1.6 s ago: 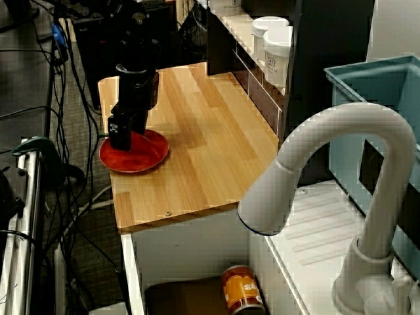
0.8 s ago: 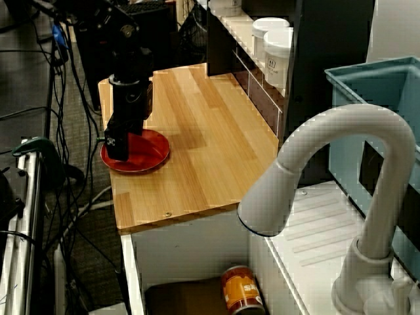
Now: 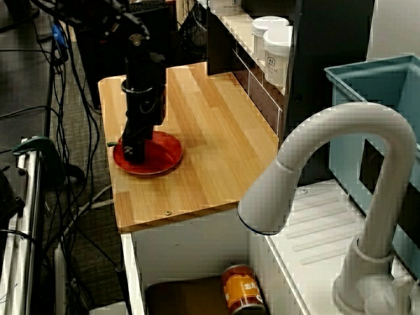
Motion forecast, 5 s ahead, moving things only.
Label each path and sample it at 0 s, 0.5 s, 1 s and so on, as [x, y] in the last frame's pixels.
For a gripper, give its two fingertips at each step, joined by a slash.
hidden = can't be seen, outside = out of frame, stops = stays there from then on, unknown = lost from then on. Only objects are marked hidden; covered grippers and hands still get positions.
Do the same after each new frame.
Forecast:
red chili pepper: [143, 148] [139, 125] [134, 102] [130, 79] [133, 76] [138, 78] [142, 79] [143, 88] [145, 93] stops
red plate: [148, 153] [150, 150] [152, 147] [154, 144] stops
black robot gripper: [135, 161]/[145, 140] [131, 138]/[139, 119] [126, 114]/[132, 97] [122, 91]/[126, 75] [125, 87]/[128, 72] [131, 88]/[133, 74] [136, 90]/[138, 76] [135, 84]/[137, 69] [128, 72]/[131, 56] [125, 59]/[130, 45] [122, 58]/[130, 44]

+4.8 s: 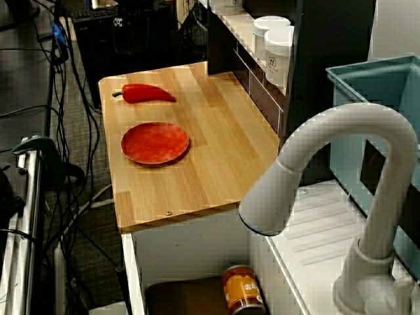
red chili pepper: [145, 93] [145, 93] [145, 93] [145, 93] [145, 93] [145, 93] [145, 93] [145, 94] [144, 98] [141, 96] [140, 84]
black robot gripper: [123, 52]/[129, 38] [120, 68]/[132, 52] [117, 84]/[135, 66] [120, 92]/[138, 73] [113, 82]/[127, 64] [100, 79]/[110, 61] [117, 84]/[119, 67] [133, 99]/[134, 81] [138, 107]/[139, 91] [135, 103]/[136, 87] [131, 91]/[136, 76]

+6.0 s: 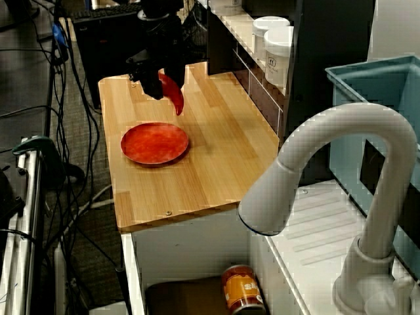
red chili pepper: [168, 90] [178, 103] [187, 120] [194, 141] [196, 147] stops
black robot gripper: [157, 98]/[177, 86] [167, 110]/[189, 99] [176, 126]/[199, 116] [178, 143]/[205, 130] [170, 139]/[197, 125] [160, 130]/[187, 116] [149, 125]/[172, 111] [142, 121]/[161, 105] [153, 132]/[172, 114] [165, 140]/[184, 121] [171, 147]/[190, 129]

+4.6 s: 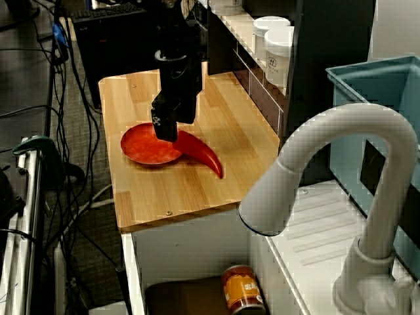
red chili pepper: [196, 150] [196, 150] [196, 152] [185, 136] [156, 111] [130, 91] [130, 87] [129, 84] [129, 81] [147, 97] [150, 97]
red plate: [154, 143] [154, 143] [156, 141] [158, 137] stops
black robot gripper: [168, 140]/[186, 122] [172, 149]/[191, 131] [176, 156]/[192, 139] [168, 141]/[184, 125] [140, 117]/[155, 101] [115, 98]/[129, 82] [115, 95]/[128, 79] [116, 92]/[127, 77] [116, 89]/[125, 74] [132, 105]/[140, 90] [135, 105]/[143, 88]

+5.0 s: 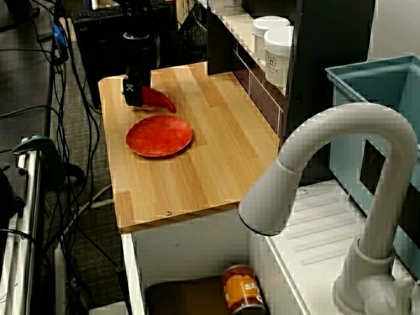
black robot gripper: [135, 105]/[143, 88] [126, 90]/[136, 78] [126, 77]/[138, 65] [125, 64]/[141, 53] [136, 78]/[154, 69] [134, 96]/[152, 86] [135, 98]/[150, 87] [138, 97]/[149, 86] [140, 99]/[147, 88] [138, 97]/[144, 86] [140, 89]/[148, 79]

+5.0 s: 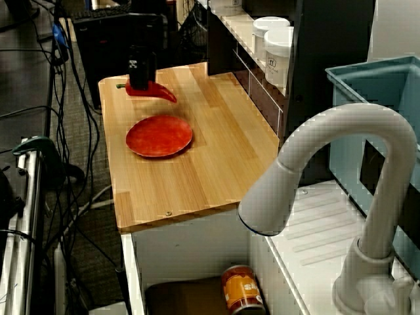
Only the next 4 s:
red chili pepper: [148, 90] [153, 102] [144, 124] [143, 151] [146, 169] [140, 171] stops
black robot gripper: [140, 89]/[148, 79] [143, 100]/[157, 90] [131, 123]/[150, 112] [128, 152]/[146, 140] [131, 169]/[149, 156] [128, 161]/[150, 149] [125, 154]/[149, 143] [109, 150]/[133, 133] [106, 123]/[130, 108]

